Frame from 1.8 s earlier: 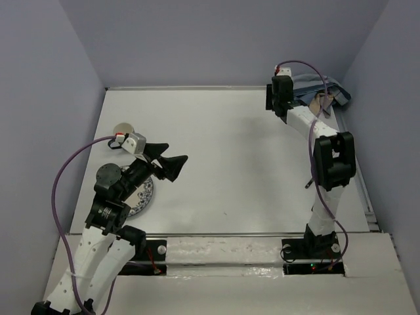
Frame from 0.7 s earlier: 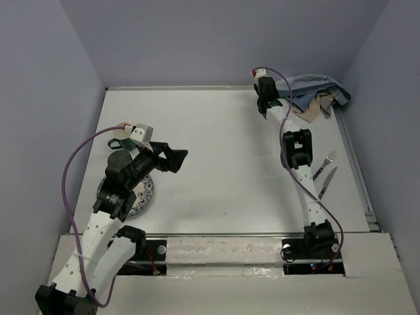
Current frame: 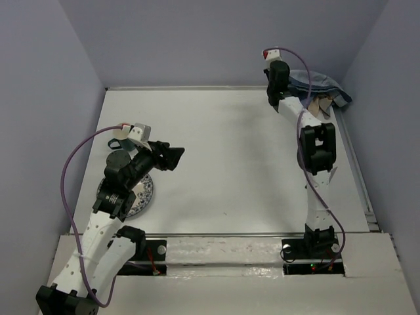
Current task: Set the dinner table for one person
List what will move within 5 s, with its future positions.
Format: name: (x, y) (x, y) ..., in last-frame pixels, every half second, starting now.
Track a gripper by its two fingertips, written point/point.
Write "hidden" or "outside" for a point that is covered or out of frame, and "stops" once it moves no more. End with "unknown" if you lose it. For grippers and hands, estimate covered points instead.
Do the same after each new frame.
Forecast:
blue and tan striped placemat: (314, 92) (257, 104) (240, 143) (229, 173) (227, 155) (224, 140) (224, 140) (224, 140) (230, 140) (235, 138) (228, 125)
robot's left gripper: (169, 143)/(183, 148) (165, 143)/(178, 143) (177, 170)/(189, 168) (187, 186)/(197, 184) (189, 128)/(201, 124) (165, 161)/(178, 156) (165, 176)/(177, 172) (172, 171)/(174, 170) (176, 137)/(176, 137) (139, 67)/(139, 67) (155, 72)/(155, 72)
robot's right gripper: (282, 74)/(282, 74) (296, 32)/(296, 32) (288, 140)/(288, 140) (291, 134)/(291, 134) (289, 134)/(289, 134) (286, 136)/(286, 136) (286, 136)/(286, 136) (287, 136)/(287, 136) (291, 134)/(291, 134) (349, 78)/(349, 78) (308, 75)/(308, 75)

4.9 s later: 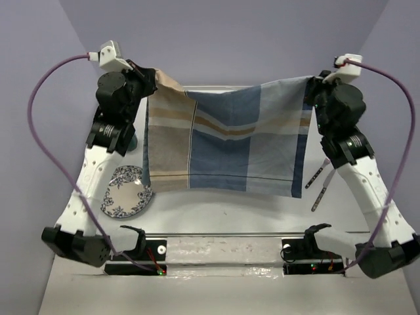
blue and tan striped placemat: (226, 136) (233, 79) (225, 119) (223, 143) (224, 150) (225, 156) stops
robot's left gripper: (152, 69)/(152, 69) (154, 60)/(154, 60) (167, 152)/(167, 152) (164, 167)/(164, 167) (161, 174)/(161, 174) (155, 177)/(161, 171) (160, 164)/(168, 159) (178, 171)/(188, 168) (178, 178)/(187, 175) (176, 178)/(186, 175) (174, 177)/(183, 173)
robot's right gripper: (314, 77)/(314, 77) (315, 57)/(315, 57) (288, 155)/(288, 155) (287, 164)/(287, 164) (294, 175)/(297, 177) (296, 167)/(299, 168) (284, 128)/(286, 129) (280, 116)/(283, 117) (276, 113)/(279, 114) stops

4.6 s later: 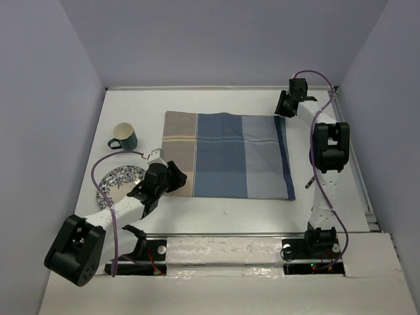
dark green mug: (125, 136) (125, 136) (125, 136) (125, 136) (125, 136) (125, 136) (125, 136) (127, 137) (129, 137) (176, 112) (235, 99)
robot's left gripper: (176, 178)/(185, 175) (173, 175)/(183, 171) (174, 180)/(183, 176) (175, 182)/(184, 178) (173, 176)/(182, 172) (125, 129)/(137, 120) (112, 139)/(122, 129) (114, 143)/(121, 136) (118, 140)/(118, 139) (144, 98)/(145, 97) (241, 92)/(242, 92)
robot's right gripper: (275, 113)/(279, 114) (275, 115)/(279, 116) (277, 116)/(277, 116) (283, 111)/(283, 111) (276, 110)/(286, 113) (221, 130)/(230, 128) (213, 163)/(221, 160) (214, 162)/(222, 159) (214, 162)/(222, 160) (228, 153)/(238, 150) (288, 114)/(298, 117)

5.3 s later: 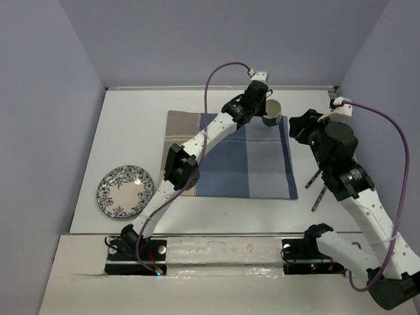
dark green mug: (271, 112) (268, 116) (271, 118) (271, 122) stops
robot's left gripper: (261, 106)/(262, 106) (260, 111)/(260, 112) (263, 113)/(263, 113) (262, 117)/(263, 117) (261, 111)/(271, 112) (251, 81)/(273, 81) (190, 39)/(226, 32) (143, 114)/(178, 111) (133, 147)/(160, 145) (136, 157)/(162, 156) (100, 160)/(118, 152)
robot's right gripper: (292, 117)/(303, 119) (293, 118)/(304, 120) (290, 119)/(300, 121) (288, 121)/(298, 123) (287, 121)/(297, 123) (289, 122)/(298, 123) (216, 155)/(223, 153) (165, 176)/(172, 174) (150, 185)/(157, 184) (146, 186)/(147, 186) (150, 176)/(150, 176)

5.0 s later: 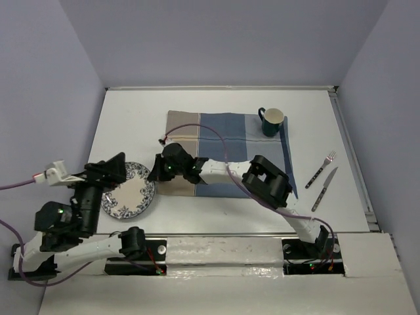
blue floral plate: (128, 190) (196, 156) (220, 155) (217, 157) stops
dark-handled fork: (320, 170) (320, 170) (320, 170) (320, 170) (320, 170) (320, 170) (320, 170) (320, 170) (303, 155) (261, 118) (184, 141)
robot's left gripper: (103, 160)/(122, 152) (129, 156)/(155, 154) (138, 156)/(164, 156) (140, 157)/(167, 157) (158, 161)/(183, 161) (174, 153)/(198, 156) (162, 153)/(186, 157) (162, 151)/(186, 155) (161, 150)/(184, 154) (148, 148)/(173, 149) (139, 147)/(164, 145)
robot's right gripper: (148, 178)/(148, 178) (219, 140)/(219, 140) (240, 155)/(240, 155) (236, 156)/(236, 156) (239, 146)/(246, 150) (307, 151)/(310, 154) (318, 171)/(322, 176) (315, 172)/(319, 177) (315, 171)/(315, 172) (259, 124)/(260, 124) (179, 145)/(179, 145)

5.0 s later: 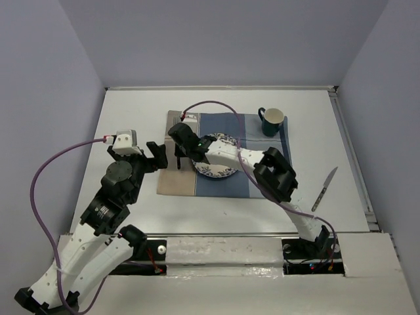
dark-handled fork: (178, 143) (181, 155) stops
dark-handled knife: (325, 189) (325, 189) (325, 189) (325, 189) (325, 189) (324, 187) (314, 168) (287, 144) (258, 154) stops
robot's left gripper: (139, 147)/(164, 145) (142, 146)/(166, 145) (142, 147)/(167, 145) (141, 147)/(166, 148) (143, 150)/(167, 152) (141, 151)/(165, 153) (141, 151)/(164, 153) (145, 149)/(169, 150) (145, 147)/(170, 147) stops
robot's right gripper: (179, 148)/(179, 148) (181, 159)/(181, 159) (176, 158)/(188, 160) (285, 143)/(292, 149) (322, 182)/(328, 195) (317, 189)/(323, 197) (322, 187)/(322, 187) (278, 152)/(278, 152) (256, 162)/(256, 162) (258, 158)/(258, 158) (256, 159)/(260, 159)

